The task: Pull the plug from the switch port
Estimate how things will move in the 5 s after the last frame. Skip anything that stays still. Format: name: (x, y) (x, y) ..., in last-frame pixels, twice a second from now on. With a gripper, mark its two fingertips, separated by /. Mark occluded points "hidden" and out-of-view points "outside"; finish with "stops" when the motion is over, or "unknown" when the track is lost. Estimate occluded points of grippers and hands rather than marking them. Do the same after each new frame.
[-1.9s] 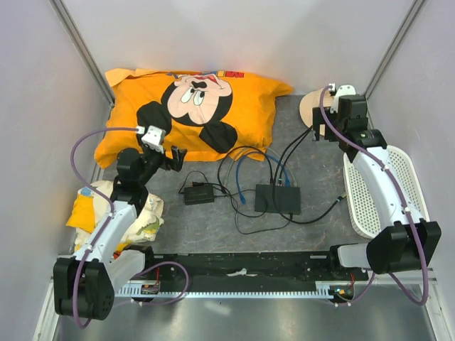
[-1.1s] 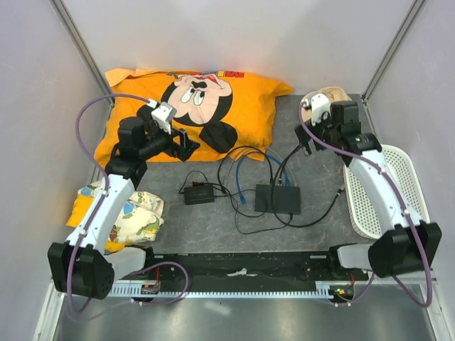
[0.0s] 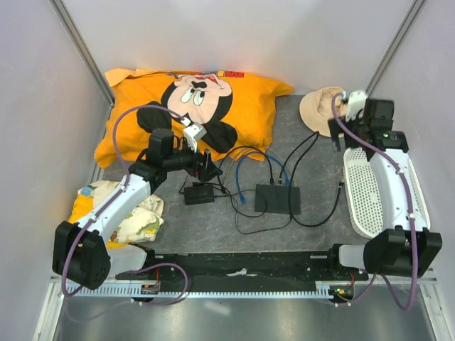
black network switch: (277, 200) (277, 200) (277, 200) (255, 201) (240, 202) (241, 202) (241, 202) (247, 196) (249, 192) stops
long black network cable: (304, 180) (304, 180) (304, 184) (279, 193) (262, 199) (262, 199) (259, 192) (265, 195) (272, 193) (271, 195) (271, 197)
blue network cable: (259, 170) (259, 170) (259, 170) (249, 169) (243, 169) (244, 169) (244, 169) (260, 178) (286, 180) stops
short black network cable: (242, 163) (242, 163) (242, 163) (238, 162) (235, 162) (235, 162) (236, 162) (254, 163) (284, 165) stops
grey network cable: (260, 163) (260, 163) (260, 163) (253, 166) (248, 167) (248, 167) (248, 167) (265, 177) (291, 181) stops
robot's left gripper: (209, 160)/(222, 171) (230, 201)/(230, 201) (249, 214)/(249, 214) (226, 184)/(226, 184) (220, 186)/(220, 186) (223, 202)/(223, 202) (217, 208)/(217, 208) (225, 192)/(225, 192) (235, 172)/(235, 172) (223, 185)/(223, 185) (221, 188)/(225, 189)
robot's right gripper: (335, 141)/(359, 134) (312, 183)/(312, 182) (306, 194)/(306, 194) (276, 209)/(276, 209) (271, 203)/(271, 202) (271, 193)/(272, 192) (260, 183)/(261, 182) (262, 189)/(263, 188) (272, 185)/(274, 182) (261, 180)/(263, 176) (249, 186)/(250, 185)

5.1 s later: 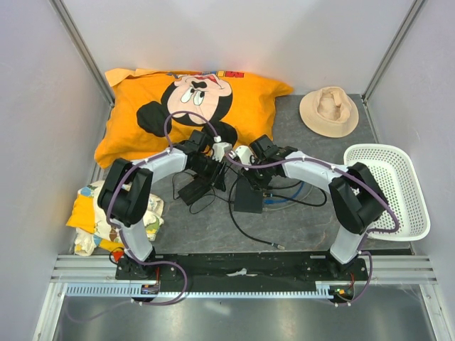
long black network cable: (271, 198) (272, 198) (274, 197) (274, 196) (275, 196) (281, 196) stops
robot's left gripper: (222, 188)/(225, 190) (227, 194)/(230, 195) (232, 198)/(234, 199) (227, 200)/(229, 203) (228, 202)/(231, 205) (240, 212)/(241, 213) stops
robot's right gripper: (253, 188)/(253, 188) (255, 189)/(256, 188) (255, 189)/(256, 187) (254, 190)/(256, 188) (257, 192)/(258, 189) (259, 191)/(260, 188) (263, 201)/(264, 199) (256, 199)/(256, 199) stops

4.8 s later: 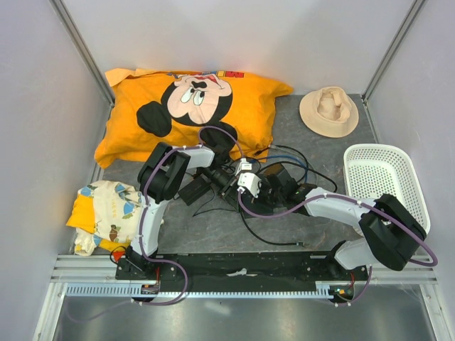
black network switch: (256, 197) (256, 197) (255, 196) (256, 195) (255, 195) (254, 195) (238, 195) (239, 191) (252, 192) (256, 192) (257, 192)
black power adapter with thin cord: (194, 190) (194, 190) (194, 190) (194, 190) (194, 190) (194, 190) (184, 186) (175, 183) stops
long black network cable: (282, 197) (282, 197) (282, 197) (282, 197) (281, 197) (280, 197) (269, 200) (268, 202) (275, 200) (283, 199) (285, 198)
blue network cable: (289, 177) (289, 177) (289, 177) (289, 177) (289, 177) (289, 177) (279, 182) (279, 185) (288, 181) (292, 179) (293, 178)
grey network cable: (296, 178) (296, 178) (296, 178) (296, 178) (296, 178) (296, 178) (286, 182) (286, 183) (294, 179) (298, 177) (299, 176)
robot's left gripper: (240, 210)/(240, 210) (239, 211)/(239, 211) (238, 209)/(238, 209) (239, 208)/(239, 208) (237, 209)/(237, 209) (237, 207)/(237, 207) (208, 208)/(208, 208) (220, 200)/(220, 200) (238, 205)/(238, 205) (243, 207)/(243, 207) (239, 206)/(239, 206)

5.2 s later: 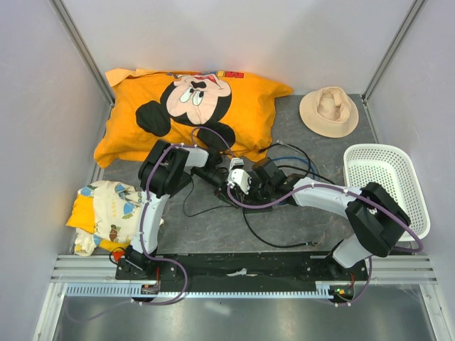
robot's left gripper: (238, 206)/(239, 205) (238, 205)/(239, 203) (241, 206)/(242, 205) (241, 206)/(241, 206) (244, 204)/(244, 204) (238, 204)/(238, 204) (235, 207)/(234, 207) (242, 196)/(241, 196) (241, 175)/(242, 180) (232, 204)/(232, 212) (243, 203)/(242, 210)
robot's right gripper: (248, 201)/(248, 201) (248, 201)/(248, 201) (248, 201)/(248, 201) (246, 200)/(246, 200) (247, 199)/(247, 199) (247, 200)/(247, 200) (247, 199)/(247, 199) (248, 163)/(248, 162) (267, 158)/(270, 154) (268, 193)/(272, 187) (262, 195)/(266, 190)

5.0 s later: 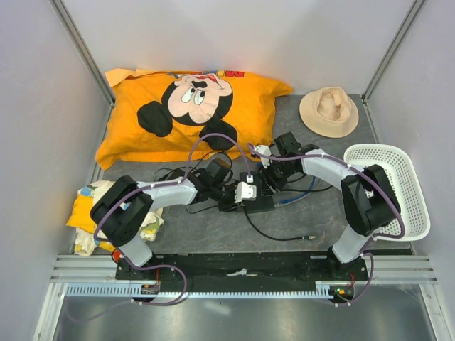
robot's left gripper: (242, 203)/(242, 210) (244, 202)/(244, 207) (244, 207)/(244, 207) (244, 209)/(244, 209) (244, 208)/(244, 208) (237, 208)/(237, 208) (235, 203)/(235, 203) (225, 218)/(225, 218) (196, 172)/(196, 172) (179, 154)/(187, 162) (231, 158)/(237, 164)
robot's right gripper: (262, 195)/(266, 190) (260, 194)/(264, 190) (263, 192)/(264, 191) (264, 192)/(264, 192) (263, 192)/(263, 192) (261, 193)/(261, 193) (261, 191)/(261, 191) (261, 191)/(261, 191) (262, 176)/(270, 170) (264, 161)/(281, 151) (276, 145)/(289, 139)

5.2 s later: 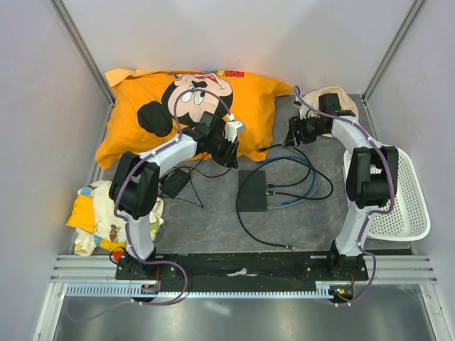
black network switch: (252, 190) (252, 190) (250, 192) (242, 198) (239, 201) (239, 201) (240, 198) (241, 195) stops
long black network cable: (278, 194) (278, 194) (276, 198) (267, 213) (264, 220) (266, 220) (268, 221) (269, 219) (267, 218) stops
blue network cable: (293, 179) (293, 179) (292, 181) (288, 188) stops
short black network cable: (291, 165) (291, 165) (291, 168) (290, 182) (290, 188) stops
grey network cable: (299, 180) (299, 180) (298, 183) (293, 198) (291, 204) stops
robot's left gripper: (235, 165)/(238, 167) (247, 180)/(247, 180) (239, 185)/(239, 185) (234, 189)/(234, 189) (229, 197)/(229, 197) (226, 218)/(226, 218) (232, 216)/(232, 216) (236, 204)/(236, 204) (244, 190)/(244, 190) stops
robot's right gripper: (283, 146)/(292, 143) (277, 174)/(283, 171) (264, 195)/(267, 193) (260, 198)/(264, 195) (258, 197)/(262, 196) (258, 199)/(261, 198) (258, 199)/(261, 199) (260, 198)/(263, 199) (260, 198)/(263, 199) stops

